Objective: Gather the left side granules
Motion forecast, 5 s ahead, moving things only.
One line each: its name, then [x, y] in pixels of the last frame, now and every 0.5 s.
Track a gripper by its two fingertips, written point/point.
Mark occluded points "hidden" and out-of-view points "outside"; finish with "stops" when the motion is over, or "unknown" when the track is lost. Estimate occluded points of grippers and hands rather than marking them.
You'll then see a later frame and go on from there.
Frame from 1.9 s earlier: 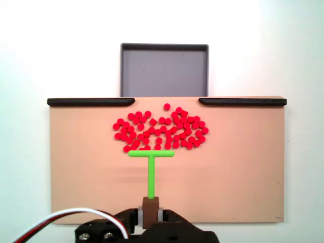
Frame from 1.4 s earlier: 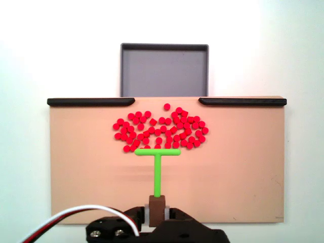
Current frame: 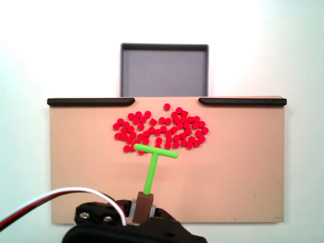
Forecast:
green T-shaped pusher with brown handle: [150, 181] [131, 181] [120, 182] [107, 179] [95, 177] [84, 173] [80, 166] [76, 158] [78, 154] [80, 151] [82, 149]
black robot gripper: [134, 201]/[154, 207] [110, 201]/[131, 208] [95, 198]/[115, 209] [82, 193]/[98, 206] [68, 187]/[81, 203] [56, 180]/[67, 198] [53, 171]/[62, 189] [50, 161]/[58, 180] [52, 155]/[59, 173] [55, 152]/[61, 169] [57, 149]/[63, 166]

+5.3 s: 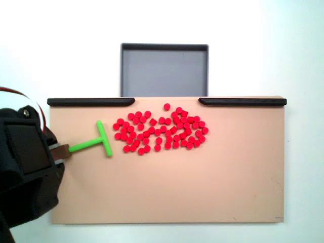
green T-shaped pusher with brown handle: [81, 145] [82, 145] [82, 141] [84, 139] [85, 138] [85, 137] [88, 136] [91, 136] [97, 134] [104, 132] [108, 132]
pile of red granules: [160, 130] [160, 130] [160, 130] [160, 130] [160, 130] [160, 130] [161, 130] [162, 130] [165, 131] [167, 132] [169, 132]
black robot gripper: [57, 145]/[62, 161] [59, 142]/[62, 158] [59, 135]/[61, 152] [62, 132]/[63, 150] [63, 131]/[65, 149] [64, 130]/[65, 147] [66, 130]/[68, 147] [70, 129]/[71, 146] [75, 127]/[76, 144] [83, 124]/[84, 141] [88, 124]/[88, 141]

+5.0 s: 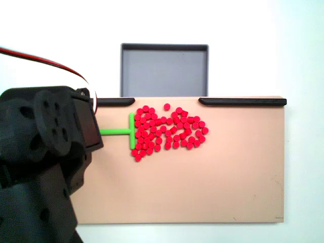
green T-shaped pusher with brown handle: [108, 132] [112, 132] [115, 133] [116, 131] [143, 157] [177, 157] [179, 150] [166, 156] [163, 158] stops
black robot gripper: [88, 124]/[88, 141] [91, 124]/[92, 141] [94, 125]/[95, 142] [92, 123]/[94, 143] [116, 160]/[124, 178] [155, 172]/[172, 183] [161, 169]/[181, 174] [154, 174]/[174, 176] [152, 176]/[172, 177] stops

